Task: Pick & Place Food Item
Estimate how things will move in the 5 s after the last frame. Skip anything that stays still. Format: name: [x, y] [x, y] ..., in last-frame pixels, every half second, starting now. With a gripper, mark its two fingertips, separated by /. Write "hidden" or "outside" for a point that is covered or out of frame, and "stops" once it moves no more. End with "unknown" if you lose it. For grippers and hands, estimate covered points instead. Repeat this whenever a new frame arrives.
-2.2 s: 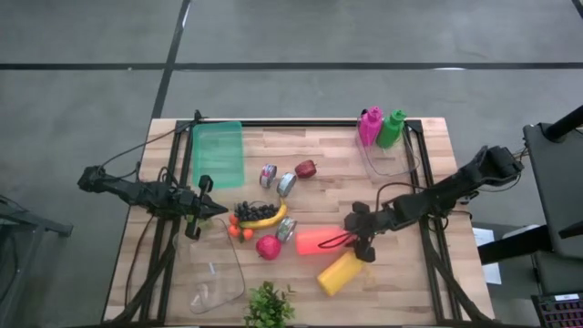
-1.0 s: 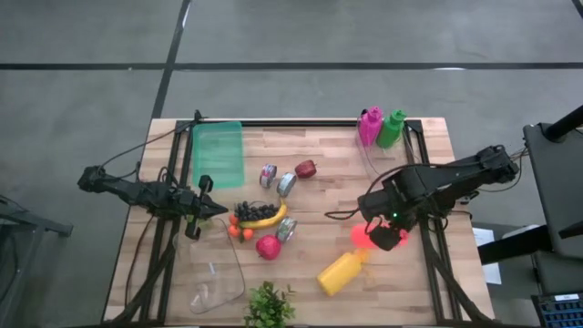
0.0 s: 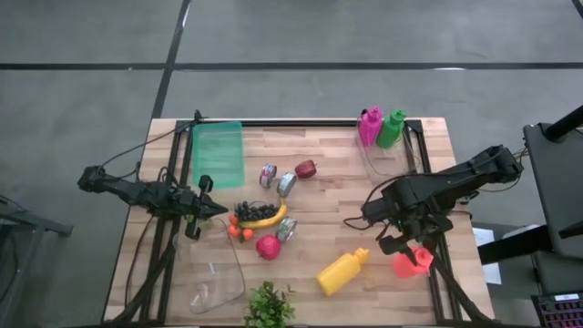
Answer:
robot's right gripper: [417, 266]/[433, 259] [417, 266]/[432, 259] [412, 268]/[432, 259] [411, 268]/[432, 258] [405, 252]/[426, 242] [403, 252]/[419, 237] [409, 258]/[424, 242] [413, 266]/[427, 249] stops

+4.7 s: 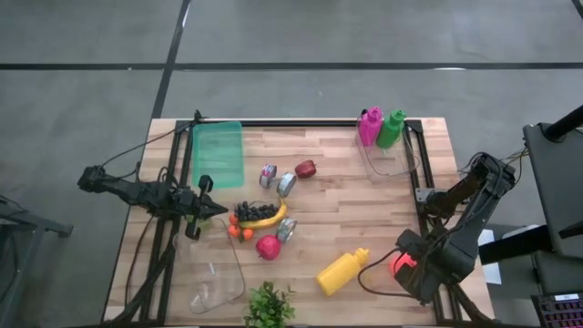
orange bottle: [408, 264] [408, 264] [408, 264] [408, 264] [409, 263] [400, 251] [382, 212] [363, 167] [376, 138] [384, 138] [390, 144]
robot's right gripper: [411, 268]/[426, 251] [412, 268]/[425, 250] [412, 268]/[425, 250] [415, 265]/[423, 253] [415, 265]/[423, 252] [409, 256]/[419, 244] [391, 224]/[399, 214] [383, 178]/[393, 169] [393, 149]/[405, 144] [397, 145]/[410, 143] [401, 144]/[414, 144]

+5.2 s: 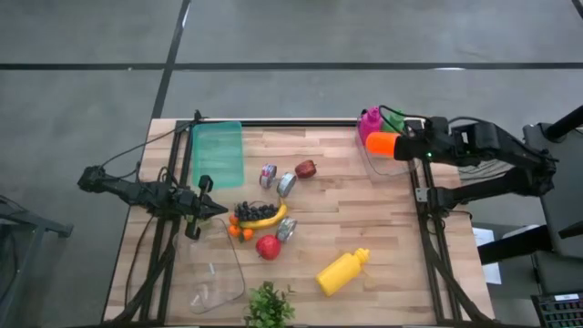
orange bottle: [392, 146] [394, 154] [398, 159] stops
robot's right gripper: [401, 147]/[414, 147] [403, 151]/[416, 154] [407, 153]/[420, 158] [408, 153]/[421, 158] [404, 147]/[418, 152] [404, 144]/[417, 149] stops

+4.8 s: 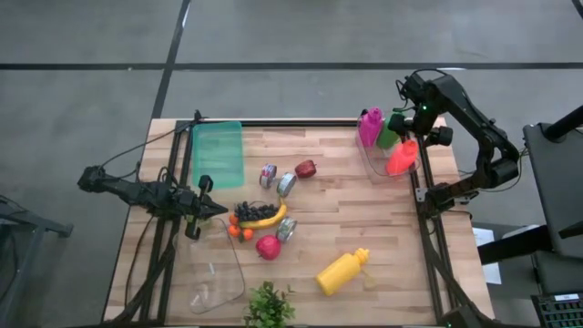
robot's right gripper: [402, 143]/[420, 148] [400, 136]/[418, 141] [395, 144]/[412, 145] [368, 175]/[378, 162] [361, 225]/[366, 205] [362, 240]/[367, 221] [363, 248]/[364, 230] [364, 259]/[359, 239] [366, 264]/[359, 246] stops

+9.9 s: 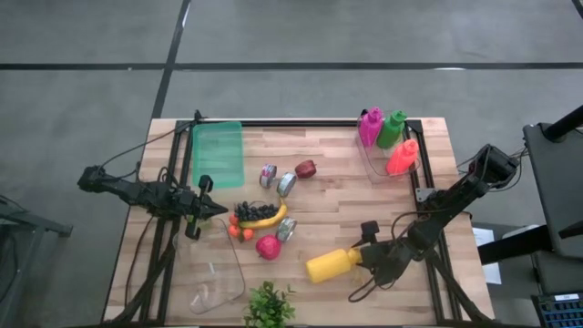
yellow bottle: [332, 264] [332, 265] [332, 265] [332, 265] [332, 264] [332, 263] [335, 259] [348, 248] [375, 250] [390, 249] [399, 248]
robot's right gripper: [356, 264]/[352, 248] [357, 263]/[353, 247] [357, 263]/[353, 247] [357, 263]/[353, 247] [356, 262]/[353, 249] [357, 262]/[353, 248] [362, 259]/[359, 245] [375, 253]/[374, 237] [382, 251]/[381, 235] stops

